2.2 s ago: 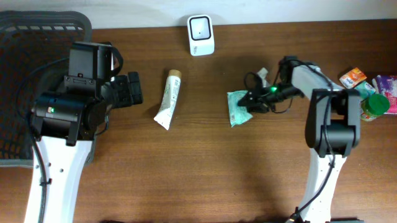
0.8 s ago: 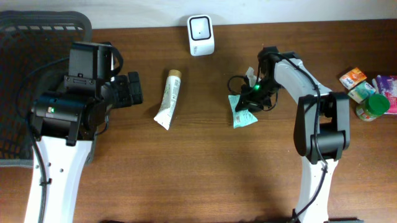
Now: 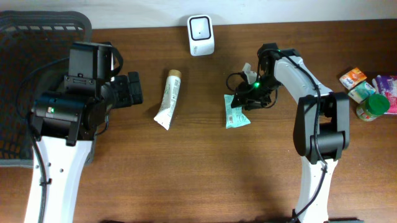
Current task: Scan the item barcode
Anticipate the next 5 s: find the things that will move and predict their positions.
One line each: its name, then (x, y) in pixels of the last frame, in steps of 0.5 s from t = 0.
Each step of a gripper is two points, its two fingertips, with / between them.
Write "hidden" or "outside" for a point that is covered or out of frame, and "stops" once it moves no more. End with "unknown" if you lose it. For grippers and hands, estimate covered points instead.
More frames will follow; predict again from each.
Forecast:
teal wipes packet: (236, 111) (231, 111) (232, 110) (228, 111) (224, 112) (224, 112) (224, 112) (225, 113) (216, 89) (205, 69) (198, 64)
robot's right gripper: (233, 107)/(244, 109) (227, 105)/(234, 106) (235, 107)/(237, 108) (234, 108)/(239, 109) (225, 108)/(225, 108) (229, 95)/(235, 96) (222, 110)/(234, 109) (223, 115)/(228, 114) (215, 85)/(215, 85) (208, 67)/(208, 67) (185, 65)/(186, 65)

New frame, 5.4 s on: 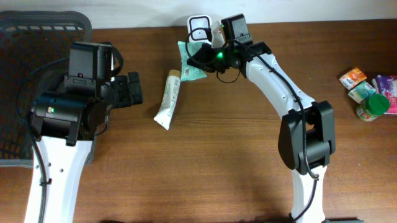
teal wipes packet: (193, 61) (215, 79) (257, 96) (258, 105) (227, 110) (243, 105) (248, 109) (241, 114) (241, 114) (238, 113) (231, 113)
robot's right gripper: (190, 63)/(190, 63) (204, 74)/(204, 74) (262, 92)/(262, 92) (259, 102)/(263, 102) (224, 109)/(232, 108) (248, 106)/(249, 106) (247, 118)/(255, 114) (221, 110)/(242, 104) (244, 113)/(262, 111) (237, 117)/(246, 116) (232, 111)/(243, 111)

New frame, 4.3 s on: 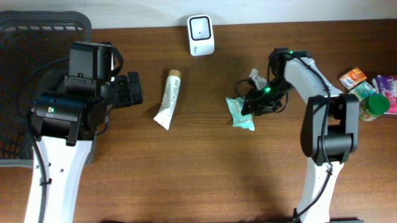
teal wipes packet: (241, 114) (233, 112) (229, 113) (220, 82) (210, 50) (201, 18) (250, 28) (324, 71) (338, 89) (337, 93) (337, 93)
robot's right gripper: (244, 114)/(254, 114) (233, 114)/(243, 113) (230, 113)/(233, 113) (218, 67)/(218, 67) (208, 21)/(208, 21) (204, 19)/(205, 19) (249, 30)/(249, 30) (338, 69)/(338, 69) (347, 67)/(370, 83) (256, 69)/(279, 79) (172, 82)/(197, 82)

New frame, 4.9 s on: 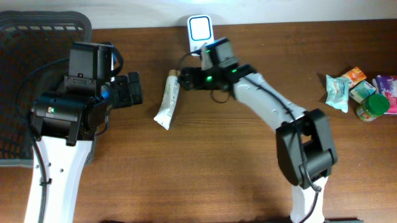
white tube with gold cap: (169, 100) (169, 100) (186, 103) (204, 106) (222, 109) (226, 108) (227, 108) (229, 108) (231, 111) (222, 116) (214, 122)
robot's right gripper: (179, 81)/(203, 81) (168, 93)/(187, 93) (170, 100)/(187, 100) (178, 105)/(180, 105) (218, 112)/(234, 112) (210, 101)/(238, 94) (215, 110)/(238, 103) (226, 108)/(232, 107) (228, 111)/(230, 111) (200, 116)/(202, 116) (216, 117)/(226, 118)

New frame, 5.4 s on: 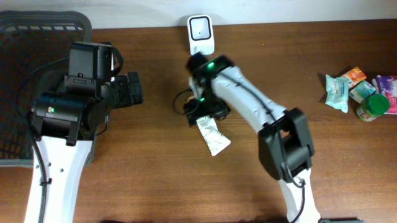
teal wipes packet: (337, 93) (337, 93) (337, 93) (337, 93) (337, 93) (337, 93) (337, 93) (335, 93) (332, 93) stops
white tube with gold cap: (207, 126) (212, 123) (224, 115) (223, 95) (210, 53) (208, 19) (218, 28) (267, 49) (317, 70) (366, 90) (365, 90)
robot's right gripper: (193, 126)/(216, 118) (202, 126)/(212, 122) (219, 112)/(230, 112) (228, 112)/(228, 112) (209, 54)/(209, 54) (205, 21)/(205, 21) (222, 28)/(222, 28) (337, 69)/(338, 69) (363, 74)/(369, 77) (354, 77)/(377, 90) (321, 89)/(356, 105)

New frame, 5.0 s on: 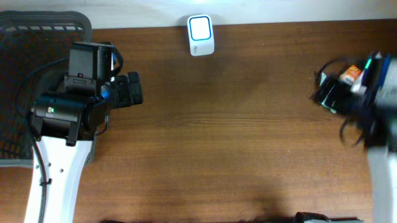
robot's left gripper: (93, 89)/(133, 83) (93, 89)/(133, 84) (93, 89)/(133, 84) (93, 89)/(133, 84) (93, 89)/(133, 83) (93, 89)/(133, 84) (93, 89)/(133, 83) (93, 89)/(133, 83) (93, 89)/(133, 83) (93, 89)/(133, 84) (103, 111)/(140, 107)
robot's right gripper: (321, 89)/(356, 105) (298, 164)/(334, 175) (297, 167)/(333, 177) (278, 151)/(310, 149) (268, 144)/(298, 137) (272, 136)/(303, 130) (276, 136)/(308, 132) stops

